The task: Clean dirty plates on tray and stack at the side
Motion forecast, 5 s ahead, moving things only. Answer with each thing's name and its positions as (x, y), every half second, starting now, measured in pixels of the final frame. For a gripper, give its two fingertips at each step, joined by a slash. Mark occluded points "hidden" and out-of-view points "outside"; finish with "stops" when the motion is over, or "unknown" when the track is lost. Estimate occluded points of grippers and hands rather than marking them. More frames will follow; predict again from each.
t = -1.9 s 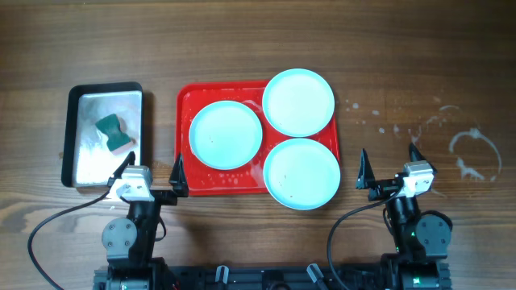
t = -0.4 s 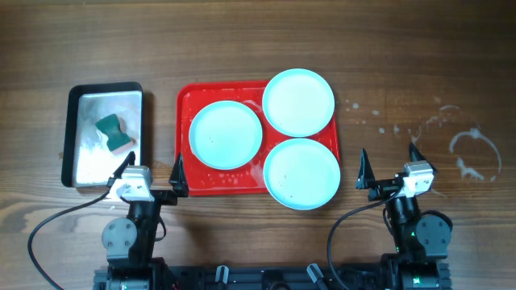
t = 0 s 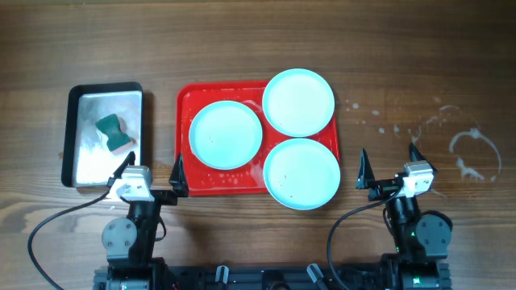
robot's left gripper: (134, 154)/(177, 156) (134, 154)/(177, 156) (134, 154)/(177, 156) (134, 154)/(177, 156) (131, 155)/(173, 154) (129, 157)/(168, 153) (128, 159)/(168, 154) (119, 146)/(161, 140) (109, 142)/(152, 130) (114, 121)/(157, 104) (119, 119)/(160, 102)
robot's right gripper: (364, 150)/(409, 144) (364, 150)/(409, 144) (364, 150)/(409, 144) (364, 150)/(409, 144) (364, 149)/(409, 142) (360, 146)/(405, 137) (358, 143)/(402, 132) (363, 137)/(410, 125) (354, 108)/(398, 91) (289, 104)/(324, 81) (257, 116)/(287, 110)

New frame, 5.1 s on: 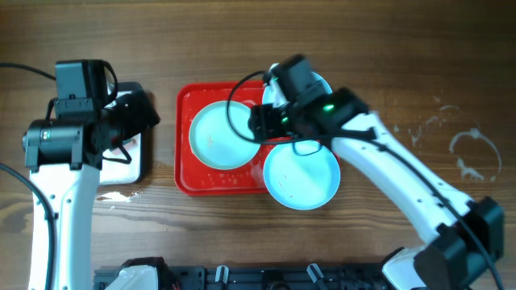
light blue plate: (226, 135) (226, 135) (225, 135) (220, 133) (217, 132) (217, 132) stops
green and pink sponge: (115, 134) (115, 134) (115, 134) (115, 134) (115, 134) (117, 136) (120, 140) (123, 150) (112, 137) (110, 143) (119, 136)
robot's left gripper: (111, 127)/(149, 107) (90, 139)/(122, 113) (89, 139)/(122, 113) (93, 138)/(124, 115) (101, 147)/(132, 122) (108, 134)/(132, 113) (116, 134)/(129, 124) (122, 143)/(122, 143) (106, 127)/(106, 127) (106, 135)/(106, 135) (93, 124)/(93, 124)
robot's right gripper: (250, 125)/(277, 121) (249, 132)/(267, 132) (250, 135)/(264, 136) (253, 129)/(253, 129) (251, 130)/(252, 130) (251, 130)/(251, 130) stops

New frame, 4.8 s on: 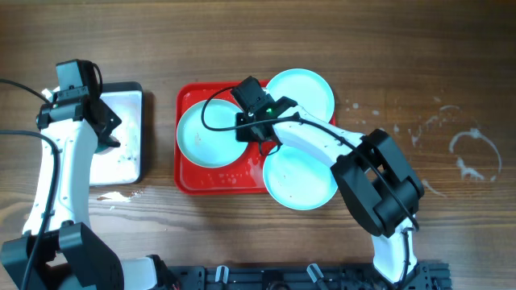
green and pink sponge: (105, 140) (139, 130) (180, 135) (205, 131) (214, 119) (210, 117) (208, 132) (220, 132) hidden hidden (205, 154)
robot's left gripper: (94, 130)/(95, 130) (134, 120)/(134, 120) (195, 121)/(195, 121) (189, 124)/(189, 124) (209, 114)/(209, 114) (208, 108)/(208, 107) (191, 136)/(191, 136) (233, 119)/(233, 119) (191, 105)/(192, 105) (180, 119)/(180, 119) (205, 149)/(206, 149)

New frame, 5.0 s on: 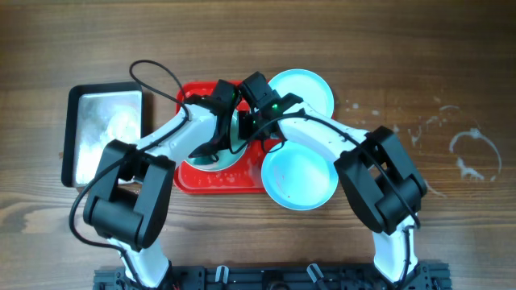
light blue plate: (214, 137) (226, 126) (209, 139) (200, 151) (201, 157) (202, 164) (206, 149) (209, 134) stops
green and pink sponge: (205, 154) (235, 136) (216, 139) (211, 141) (209, 146) (207, 151) (206, 146) (206, 141) (204, 134) (221, 125) hidden
robot's left gripper: (205, 149)/(206, 149) (238, 126)/(238, 126) (211, 131)/(212, 131) (206, 132)/(207, 132) (193, 121)/(193, 121) (208, 149)/(209, 149) (222, 144)/(222, 144) (210, 133)/(210, 133) (206, 126)/(206, 126) (223, 125)/(223, 125) (202, 116)/(202, 116)
robot's right gripper: (245, 132)/(245, 132) (256, 124)/(257, 124) (241, 134)/(241, 134) (232, 143)/(232, 143) (232, 142)/(232, 142) (231, 144)/(232, 144) (235, 133)/(236, 133) (233, 130)/(247, 131) (241, 132)/(241, 132) stops

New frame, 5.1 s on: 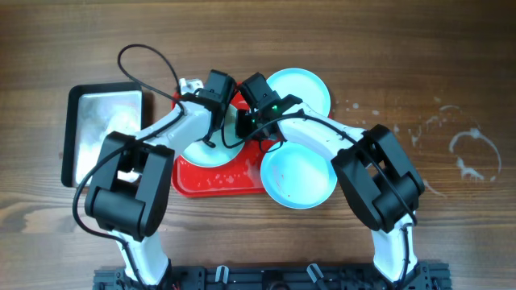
light blue plate: (209, 134) (210, 134) (209, 133) (209, 132) (211, 130) (210, 130) (209, 131) (208, 131) (209, 131) (210, 133) (217, 128)
green and pink sponge: hidden (217, 139) hidden (216, 145) (225, 128) hidden (213, 142) (204, 145) (180, 141) (169, 153) (167, 152)
robot's left gripper: (192, 122)/(193, 122) (220, 134)/(220, 134) (205, 110)/(205, 110) (212, 138)/(212, 137) (227, 115)/(227, 115) (190, 124)/(190, 124) (224, 136)/(224, 136) (202, 132)/(203, 132) (178, 129)/(178, 129) (164, 141)/(165, 141) (160, 141)/(161, 141)
robot's right gripper: (243, 132)/(243, 132) (243, 132)/(243, 132) (243, 131)/(243, 131) (242, 131)/(243, 131) (245, 129)/(245, 129) (243, 130)/(243, 130) (242, 130)/(243, 130) (242, 130)/(242, 130) (242, 131)/(242, 131) (242, 131)/(242, 131) (254, 120)/(254, 120)

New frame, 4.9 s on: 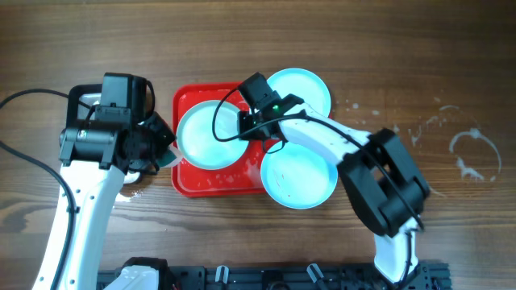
light blue plate: (213, 135) (235, 100) (242, 108) (247, 114) (249, 113) (247, 124) (245, 116) (251, 112) (262, 109) (301, 100) (396, 87)
green and pink sponge: (167, 155) (168, 139) (172, 133) (175, 128) (174, 127) (174, 127) (174, 127) (175, 128) (175, 129) (177, 131) (183, 134)
robot's left gripper: (161, 141)/(161, 141) (160, 125)/(161, 125) (167, 118)/(167, 118) (167, 116)/(167, 115) (167, 114)/(167, 114) (167, 114)/(167, 114) (167, 114)/(167, 114) (167, 115)/(167, 114) (167, 115)/(167, 115) (168, 119)/(168, 119) (176, 121)/(176, 121)
robot's right gripper: (247, 130)/(248, 130) (274, 96)/(275, 96) (274, 109)/(274, 109) (271, 119)/(272, 119) (265, 109)/(266, 109) (265, 119)/(266, 119) (270, 116)/(270, 116) (285, 108)/(285, 108) (292, 103)/(293, 103) (333, 97)/(333, 97) (438, 105)/(438, 106)

